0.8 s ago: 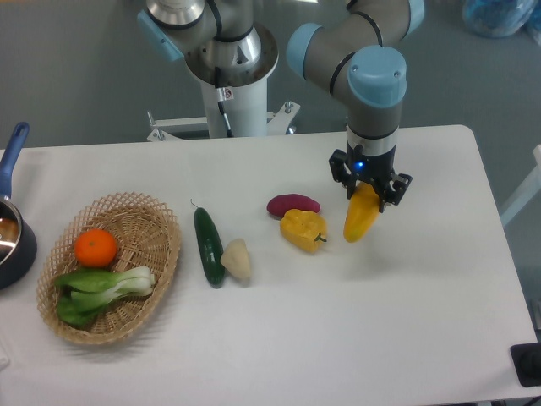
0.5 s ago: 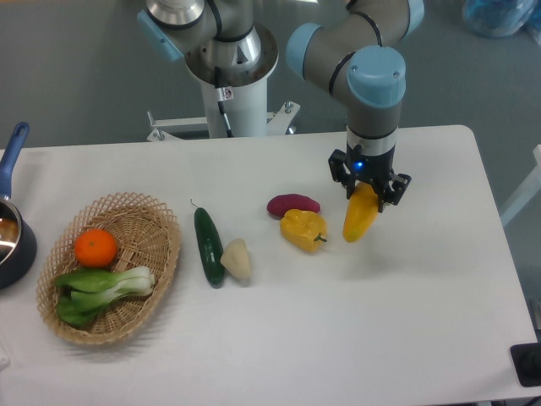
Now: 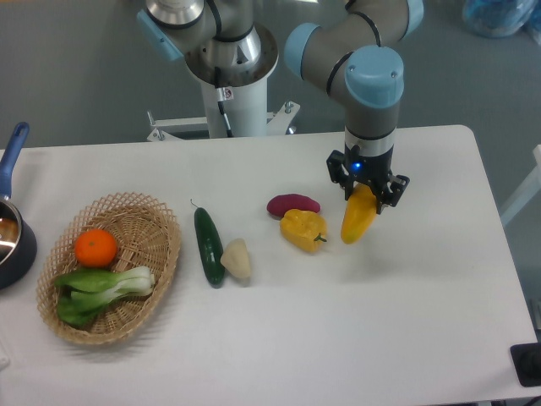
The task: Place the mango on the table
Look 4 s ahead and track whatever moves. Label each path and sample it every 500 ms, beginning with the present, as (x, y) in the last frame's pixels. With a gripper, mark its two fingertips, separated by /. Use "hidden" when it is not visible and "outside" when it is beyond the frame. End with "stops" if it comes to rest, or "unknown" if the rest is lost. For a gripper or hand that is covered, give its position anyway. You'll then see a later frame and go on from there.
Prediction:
yellow mango: (358, 215) (353, 217) (328, 210) (288, 189) (258, 185) (264, 202) (298, 219) (321, 229) (314, 235)
yellow bell pepper: (303, 230) (303, 230) (303, 230) (303, 230) (303, 230) (306, 234) (320, 247) (335, 259) (336, 261)
purple sweet potato: (293, 206) (293, 206) (293, 206) (293, 206) (293, 206) (304, 208) (322, 218) (335, 227) (337, 228)
gripper: (371, 207)/(357, 201) (366, 209)/(352, 203) (343, 205)/(333, 200) (304, 171)/(295, 163) (266, 184)/(255, 175) (272, 194)/(261, 185) (315, 214)/(302, 206) (343, 221)/(325, 211) (350, 223)/(312, 203)

